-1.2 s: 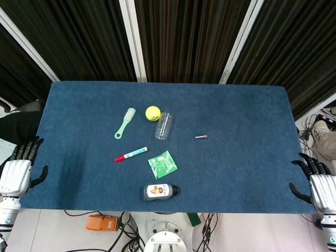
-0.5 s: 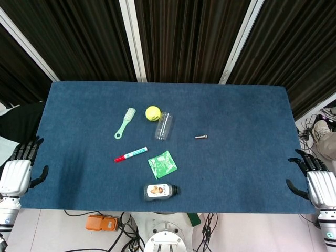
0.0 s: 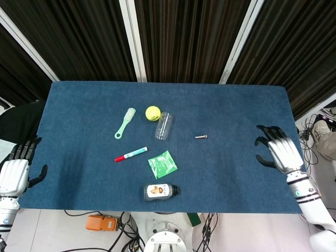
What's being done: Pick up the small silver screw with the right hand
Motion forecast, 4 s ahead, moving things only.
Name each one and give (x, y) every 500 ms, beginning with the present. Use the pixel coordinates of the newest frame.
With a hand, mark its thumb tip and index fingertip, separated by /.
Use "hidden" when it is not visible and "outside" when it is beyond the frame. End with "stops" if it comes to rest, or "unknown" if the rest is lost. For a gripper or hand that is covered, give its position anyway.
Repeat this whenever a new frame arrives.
small silver screw: (201, 137) (201, 137) (201, 137) (201, 137) (201, 137) (201, 137) (201, 137) (201, 131) (202, 122)
right robot hand: (257, 155)/(256, 145) (227, 144)/(225, 136) (215, 140)/(212, 131) (208, 139)/(205, 132) (205, 140)/(203, 134) (203, 139)/(201, 135) (201, 139)/(200, 135) (200, 133)/(200, 129) (201, 124)/(201, 120)

